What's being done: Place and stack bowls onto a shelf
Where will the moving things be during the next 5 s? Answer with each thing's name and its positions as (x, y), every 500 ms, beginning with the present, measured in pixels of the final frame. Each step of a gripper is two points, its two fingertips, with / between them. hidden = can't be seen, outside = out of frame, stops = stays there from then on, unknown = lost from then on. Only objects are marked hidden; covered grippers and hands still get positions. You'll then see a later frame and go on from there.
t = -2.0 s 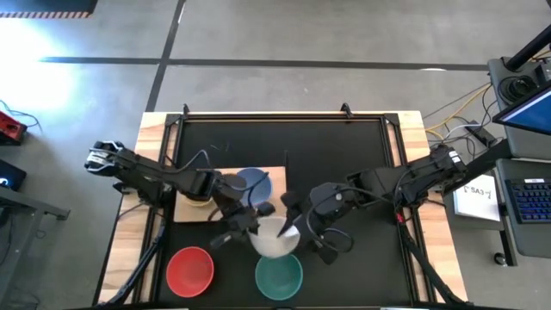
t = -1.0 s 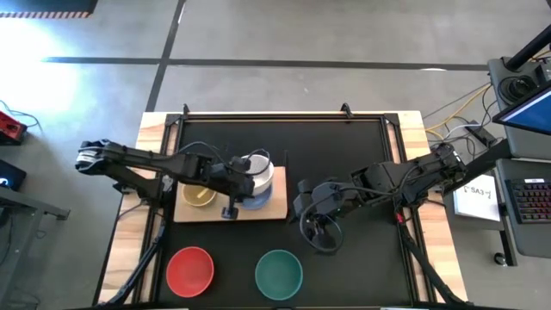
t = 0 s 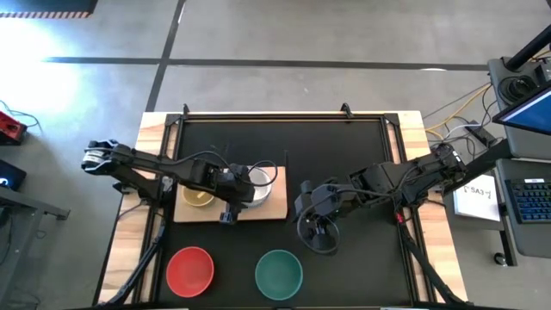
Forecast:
red bowl: (190, 271) (190, 271) (190, 271) (190, 275) (190, 279) (194, 275) (215, 240) (228, 193) (232, 194) (237, 193) (242, 192)
left gripper: (246, 194)/(241, 201) (225, 220)/(214, 226) (204, 247)/(188, 251) (195, 259)/(181, 261) (190, 267)/(180, 266) (188, 267)/(182, 266) (202, 238)/(196, 240) (214, 195)/(208, 199) (219, 199)/(214, 202) (224, 197)/(218, 201) (230, 194)/(222, 199)
right gripper: (292, 222)/(312, 233) (292, 222)/(312, 233) (292, 222)/(312, 233) (292, 223)/(311, 234) (292, 223)/(309, 235) (293, 225)/(308, 236) (296, 231)/(306, 237) stops

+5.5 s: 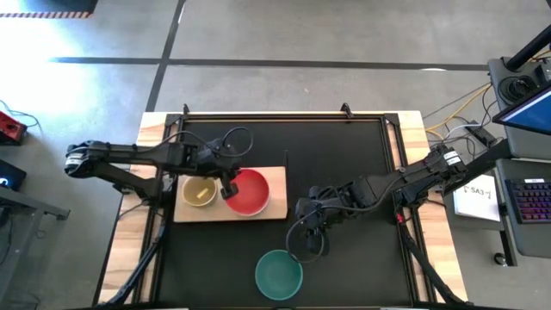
teal bowl: (279, 275) (279, 275) (279, 275) (279, 275) (284, 277) (270, 279) (260, 254) (254, 213) (250, 184) (253, 188) (250, 191)
left gripper: (235, 192)/(226, 198) (226, 188)/(216, 194) (212, 190)/(202, 195) (202, 189)/(194, 194) (201, 189)/(194, 194) (200, 189)/(193, 194) (197, 188)/(190, 193) (192, 188)/(185, 192) stops
right gripper: (299, 232)/(307, 238) (297, 235)/(306, 241) (290, 264)/(300, 270) (288, 278)/(297, 282) (291, 282)/(295, 285) (281, 281)/(285, 284) (272, 257)/(276, 259) (264, 217)/(268, 219) (259, 189)/(263, 191) (260, 192)/(265, 195) (259, 194)/(264, 197)

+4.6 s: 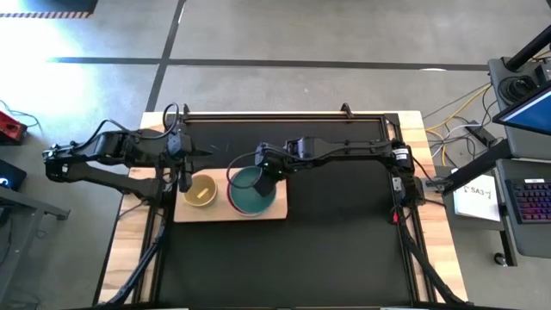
left gripper: (189, 188)/(182, 192) (189, 188)/(182, 192) (188, 179)/(180, 194) (209, 167)/(211, 177) (212, 166)/(212, 177) (208, 164)/(205, 175) (197, 165)/(196, 177) stops
right gripper: (261, 194)/(265, 196) (258, 194)/(264, 197) (258, 190)/(275, 199) (271, 199)/(288, 205) (287, 183)/(294, 195) (295, 165)/(294, 173) (305, 168)/(305, 177) (315, 173)/(316, 181) (325, 178)/(326, 185) (336, 176)/(337, 182) (334, 174)/(334, 181)

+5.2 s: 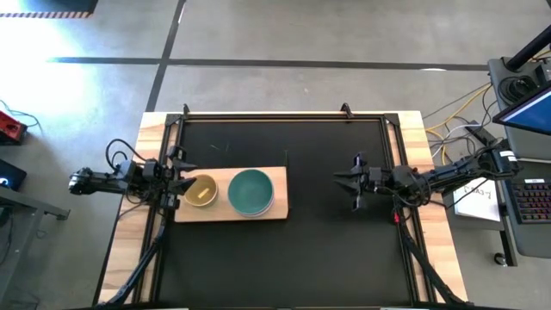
left gripper: (198, 166)/(197, 178) (198, 166)/(197, 178) (198, 166)/(197, 178) (199, 166)/(198, 178) (204, 166)/(204, 178) (207, 165)/(207, 177) (206, 157)/(203, 180) (199, 143)/(198, 173) (191, 133)/(195, 161) stops
right gripper: (332, 174)/(332, 181) (337, 172)/(337, 179) (356, 163)/(355, 170) (384, 146)/(381, 153) (390, 129)/(386, 135) (399, 119)/(393, 123) (403, 113)/(397, 118) stops

